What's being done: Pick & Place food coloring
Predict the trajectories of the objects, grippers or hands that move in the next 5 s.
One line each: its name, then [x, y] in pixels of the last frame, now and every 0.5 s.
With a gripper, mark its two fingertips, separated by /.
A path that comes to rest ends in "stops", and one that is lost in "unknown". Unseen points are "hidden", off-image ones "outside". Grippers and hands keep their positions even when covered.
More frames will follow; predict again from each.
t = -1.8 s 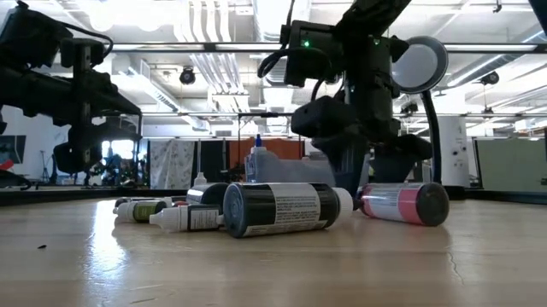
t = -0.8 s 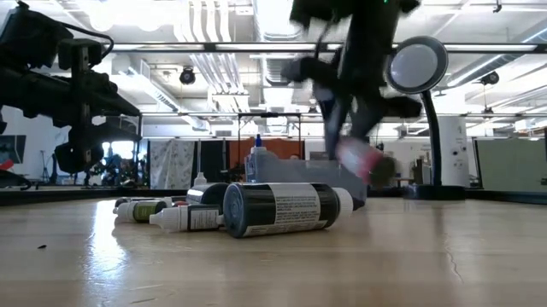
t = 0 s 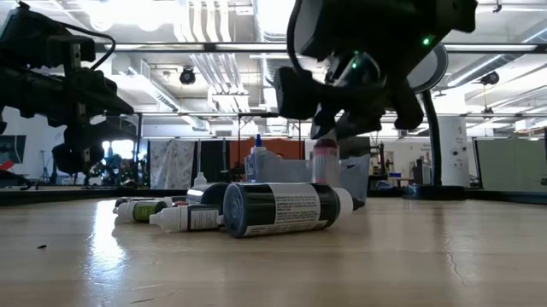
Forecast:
large red food coloring bottle: [326, 166] [320, 167] [319, 167] [319, 167] [319, 167] [319, 167] [318, 167] [319, 159] [321, 144] [323, 130] [325, 156]
robot's right gripper: [314, 136]/[327, 137] [310, 140]/[330, 140] [311, 111]/[340, 114] [310, 121]/[343, 134] [297, 128]/[333, 140] [298, 137]/[329, 143] [313, 141]/[331, 144] [309, 141]/[327, 144] [312, 130]/[323, 132] [321, 95]/[330, 95] [327, 139]/[335, 139]

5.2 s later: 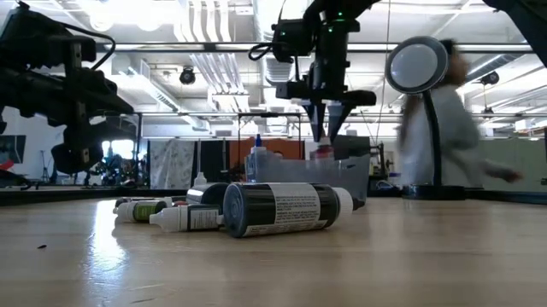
large black food coloring bottle: [289, 209] [289, 209] [289, 209] [289, 209] [289, 209] [283, 209] [283, 209] [283, 210] [261, 211] [253, 212] [247, 211]
small white-capped bottle with white label: [187, 218] [187, 218] [187, 218] [187, 218] [187, 218] [185, 218] [185, 218] [185, 218] [185, 218] [185, 218] [174, 218]
robot's left gripper: [130, 146]/[131, 126] [130, 146]/[132, 127] [130, 147]/[132, 127] [129, 150]/[131, 130] [128, 152]/[129, 133] [126, 153]/[127, 133] [124, 153]/[128, 133] [123, 154]/[130, 133] [117, 153]/[124, 131] [117, 157]/[123, 134] [120, 159]/[127, 137]
robot's right gripper: [319, 142]/[329, 142] [316, 145]/[331, 146] [320, 141]/[341, 140] [304, 95]/[322, 108] [358, 148]/[327, 149] [343, 206]/[311, 199] [353, 222]/[319, 217] [376, 219]/[347, 221] [337, 219]/[305, 218] [314, 216]/[281, 211] [308, 215]/[279, 211]

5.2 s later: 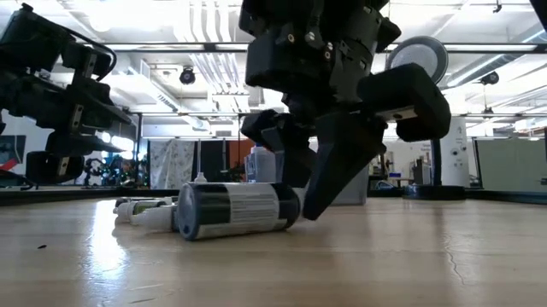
large black food coloring bottle: [245, 210] [246, 210] [265, 208] [388, 186] [526, 157] hidden hidden hidden hidden hidden hidden
robot's right gripper: [306, 218]/[284, 214] [304, 220]/[279, 217] [305, 221]/[285, 219] [462, 182]/[448, 191] outside outside outside outside outside outside outside

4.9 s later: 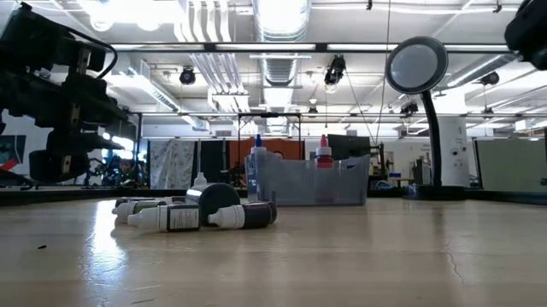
large black food coloring bottle: hidden hidden hidden hidden hidden hidden [372, 141] [345, 144] [335, 154] [354, 169] [353, 169]
robot's left gripper: [119, 154]/[125, 132] [119, 154]/[125, 131] [118, 155]/[125, 133] [117, 157]/[124, 135] [117, 157]/[124, 135] [117, 156]/[124, 134] [114, 155]/[122, 132] [101, 152]/[109, 128] [113, 150]/[119, 128] stops
robot's right gripper: outside outside outside outside outside outside [385, 113]/[389, 116] [317, 97]/[321, 100] [328, 135]/[332, 135] [335, 136]/[342, 136] [339, 94]/[342, 104]

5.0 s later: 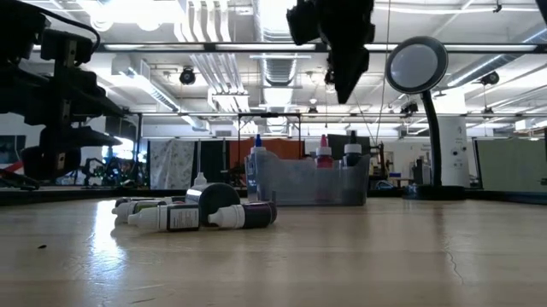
large purple food coloring bottle: [213, 203] [213, 203] [212, 201] [214, 201] [216, 201] [224, 201] [219, 146] [242, 122] [290, 144] [337, 165] [343, 180]
small dark bottle: [260, 212] [260, 212] [260, 212] [260, 212] [260, 212] [265, 212] [272, 211] stops
robot's left gripper: [116, 151]/[120, 130] [118, 152]/[123, 131] [74, 162]/[70, 138] [75, 165]/[69, 142] [75, 168]/[68, 146] [73, 178]/[66, 158] [72, 180]/[66, 159] [72, 180]/[66, 159] [74, 176]/[68, 155] [77, 171]/[71, 149] [76, 170]/[72, 147]
robot's right gripper: [339, 94]/[342, 104] [248, 139]/[275, 157] [172, 171]/[208, 185] [179, 184]/[215, 194] [180, 189]/[216, 198] [190, 208]/[218, 213] [200, 147]/[213, 151] [220, 71]/[236, 76] [268, 88]/[284, 90] [318, 123]/[335, 124] [314, 115]/[349, 115]

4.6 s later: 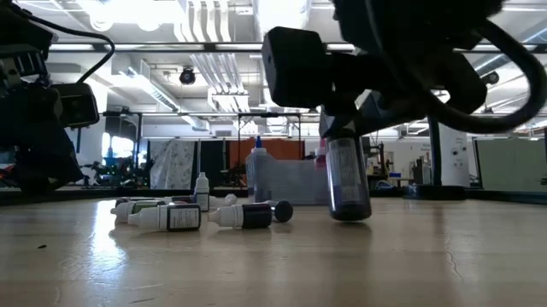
large purple food coloring bottle: [347, 170] [342, 183] [337, 196] [340, 201] [347, 200] [351, 199] [343, 180] [318, 133] [306, 89] [275, 87] [265, 114]
robot's right gripper: [323, 128]/[343, 128] [313, 113]/[350, 113] [341, 132]/[383, 133] [293, 150]/[327, 150] [303, 197]/[333, 193] [308, 201]/[329, 195] [319, 210]/[329, 206] [291, 120]/[305, 121] [298, 62]/[311, 65] [263, 71]/[274, 73] [257, 105]/[269, 107]

